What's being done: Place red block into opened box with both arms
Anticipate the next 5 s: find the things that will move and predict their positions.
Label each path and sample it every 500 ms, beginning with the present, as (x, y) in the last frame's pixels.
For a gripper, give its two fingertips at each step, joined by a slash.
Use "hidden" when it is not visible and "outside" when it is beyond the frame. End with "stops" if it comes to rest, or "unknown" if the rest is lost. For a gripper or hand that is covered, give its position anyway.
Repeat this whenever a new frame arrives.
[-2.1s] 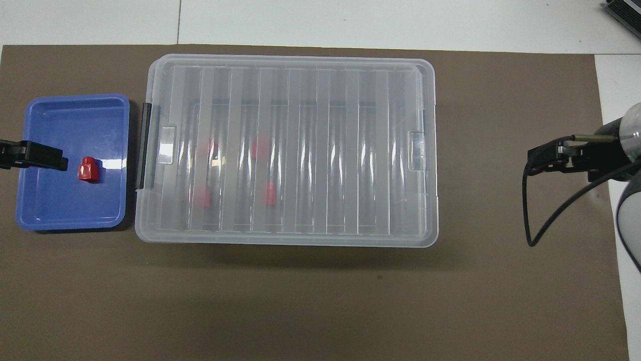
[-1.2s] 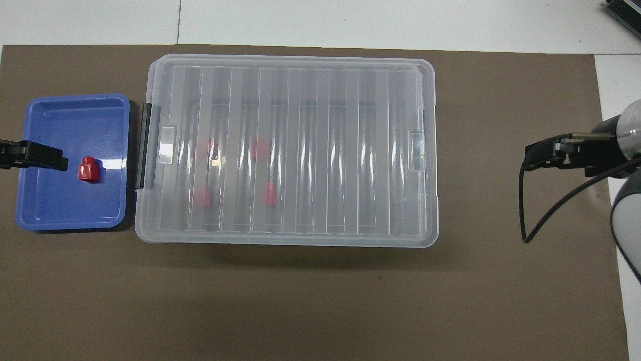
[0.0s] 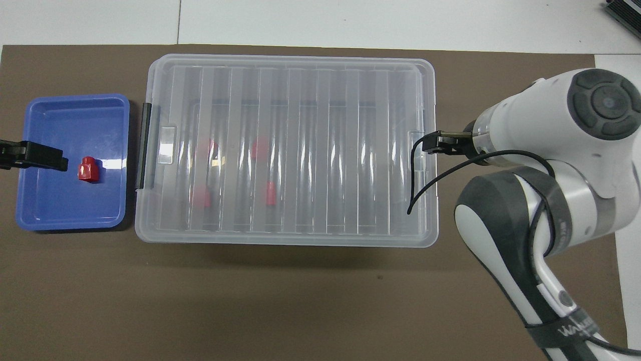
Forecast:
clear plastic lid: (289, 150) (289, 150) (295, 150) (320, 150) (346, 151) (371, 152) (396, 152) stops
red block: (89, 169) (89, 169) (89, 169) (89, 169) (89, 169) (89, 169) (89, 169) (89, 169) (85, 169) (60, 159) (83, 149)
robot's left gripper: (60, 163)/(7, 162) (60, 164)/(7, 163) (21, 166)/outside (42, 153)/outside (59, 149)/(16, 157) (85, 158)/(48, 162) (93, 167)/(56, 167) (98, 173)/(65, 172) (91, 173)/(78, 173) (66, 162)/(51, 163) (78, 146)/(62, 150)
robot's right gripper: (475, 153)/(431, 149) (465, 162)/(424, 158) (470, 165)/(428, 164) (498, 157)/(457, 162) (521, 153)/(481, 162) (546, 152)/(508, 165) (566, 152)/(530, 169) (567, 156)/(531, 173) (566, 170)/(522, 178) (564, 167)/(513, 167) (587, 162)/(530, 157)

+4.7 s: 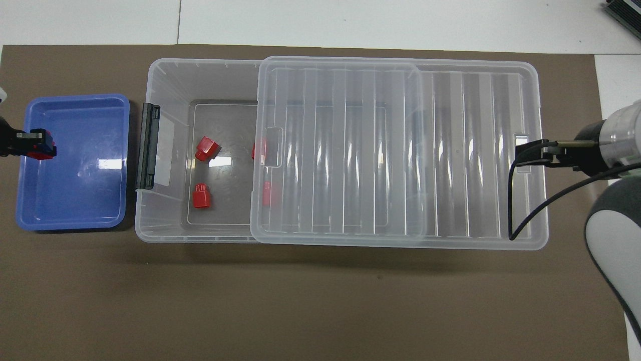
red block: (40, 149) (115, 148) (137, 149) (197, 150) (216, 169) (230, 180) hidden hidden hidden (230, 175) (230, 175)
robot's left gripper: (50, 150)/(34, 152) (125, 145)/(109, 150) (147, 145)/(132, 154) (203, 142)/(192, 153) (221, 162)/(211, 173) (234, 180)/(222, 186) (238, 178)/(226, 182) (240, 177)/(226, 182) (244, 178)/(218, 186) (220, 162)/(192, 173) (160, 141)/(120, 161)
robot's right gripper: (574, 164)/(520, 160) (592, 162)/(534, 157) (590, 162)/(534, 156) (587, 164)/(531, 158) (586, 164)/(531, 158) (585, 165)/(530, 159) (585, 165)/(530, 159) (583, 165)/(529, 159) (570, 161)/(545, 158) (573, 152)/(572, 152) (572, 142)/(571, 142)

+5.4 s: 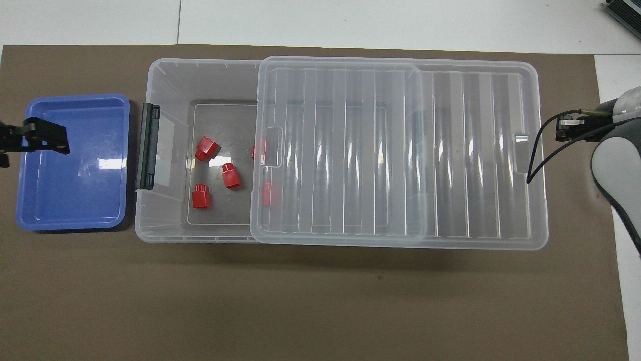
clear plastic lid: (399, 152) (398, 152) (389, 151) (368, 151) (330, 151) (300, 150) (289, 150) stops
robot's left gripper: (59, 147)/(2, 160) (47, 151)/outside (47, 150)/outside (52, 152)/outside (56, 149)/outside (54, 148)/outside (52, 148)/outside (54, 146)/outside (75, 143)/(24, 150) stops
robot's right gripper: (560, 136)/(559, 136) (556, 136)/(556, 136) (528, 135)/(528, 135) (512, 134)/(511, 134) (468, 138)/(468, 138) (447, 144)/(447, 144) (437, 146)/(437, 146) (449, 149)/(449, 149) (499, 159)/(487, 159) (559, 149)/(509, 143) (586, 152)/(532, 144)

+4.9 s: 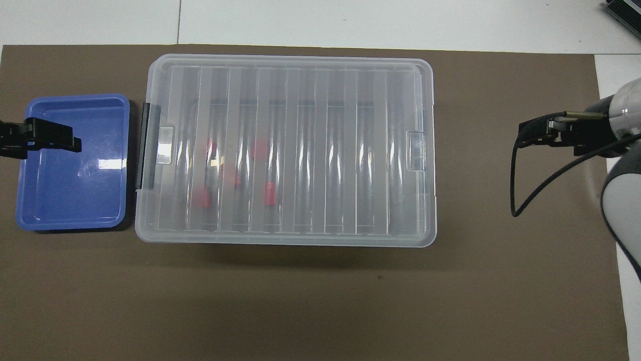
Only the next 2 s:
robot's right gripper: (574, 149)/(521, 141) (614, 162)/(557, 153) (612, 170)/(554, 162) (610, 182)/(552, 175) (604, 175)/(548, 169)

